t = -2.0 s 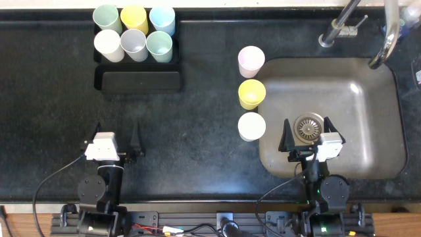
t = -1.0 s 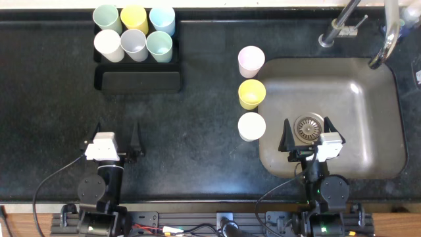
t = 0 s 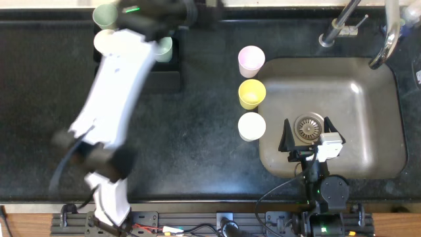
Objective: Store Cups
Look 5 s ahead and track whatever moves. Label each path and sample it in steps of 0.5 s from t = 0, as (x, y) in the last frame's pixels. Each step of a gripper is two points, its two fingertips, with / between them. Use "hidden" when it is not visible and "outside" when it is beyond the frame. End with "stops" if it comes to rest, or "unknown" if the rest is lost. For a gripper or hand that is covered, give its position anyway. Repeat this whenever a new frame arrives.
pink cup: (251, 62) (251, 62) (251, 62) (225, 60) (162, 55) (99, 51) (98, 63) (105, 68) (106, 70) stops
left gripper: (197, 18)/(217, 16) (213, 34)/(227, 33) (228, 50)/(236, 49) (212, 59)/(217, 58) (150, 58)/(154, 56) (87, 58)/(91, 54) (89, 69)/(92, 66) (96, 73)/(99, 70) (97, 75)/(100, 72) (97, 76)/(101, 73) (95, 74)/(108, 64)

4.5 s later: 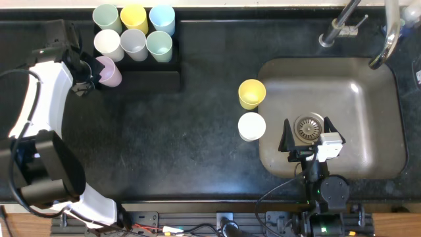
yellow cup: (251, 94) (251, 94) (251, 94) (251, 94) (251, 94) (225, 87) (180, 74) (138, 64) (125, 69) (130, 75) (134, 75)
left gripper: (97, 76)/(101, 73) (95, 74)/(108, 64) (122, 78)/(138, 68) (169, 87)/(185, 79) (216, 96)/(231, 91) (208, 91)/(221, 88) (165, 78)/(173, 75) (125, 68)/(129, 65) (114, 75)/(118, 72) (119, 79)/(123, 76) (123, 79)/(127, 75)

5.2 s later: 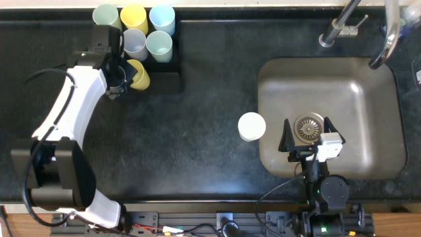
left gripper: (124, 78)/(129, 75) (104, 92)/(119, 91) (83, 106)/(109, 107) (71, 117)/(106, 119) (91, 118)/(132, 118) (103, 122)/(140, 123) (107, 120)/(144, 124) stops
right gripper: (286, 118)/(326, 117) (286, 118)/(326, 117) (286, 118)/(326, 117) (286, 118)/(326, 117) (286, 118)/(326, 117) (286, 118)/(326, 117) (286, 118)/(326, 117) (286, 118)/(326, 117) (286, 124)/(326, 121) (286, 129)/(326, 125) (273, 128)/(308, 119)

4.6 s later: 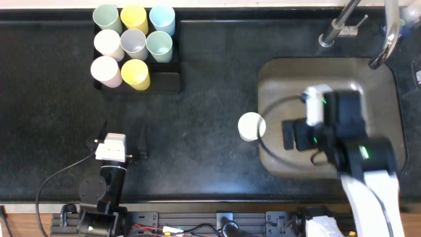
white cup: (251, 126) (251, 126) (251, 126) (257, 126) (221, 104) (186, 82) (164, 69) (164, 69) (168, 74) (164, 74) (164, 74)
right gripper: (285, 130)/(326, 126) (269, 127)/(304, 117) (253, 124)/(282, 107) (264, 118)/(268, 116) (229, 96)/(233, 94) (194, 74)/(197, 72) (172, 62)/(175, 59) (172, 63)/(175, 61) (174, 70)/(178, 67) (168, 76)/(185, 62) (166, 77)/(187, 61)

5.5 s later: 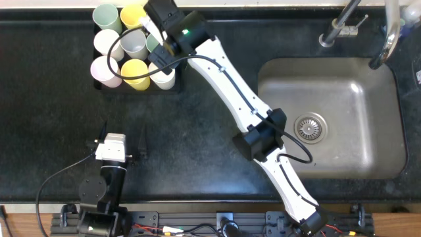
right gripper: (162, 63)/(185, 47) (214, 67)/(246, 56) (265, 70)/(306, 65) (316, 74)/(367, 74) (294, 105)/(335, 107) (292, 118)/(332, 119) (296, 117)/(337, 118) (294, 117)/(336, 117) (292, 118)/(333, 117) stops

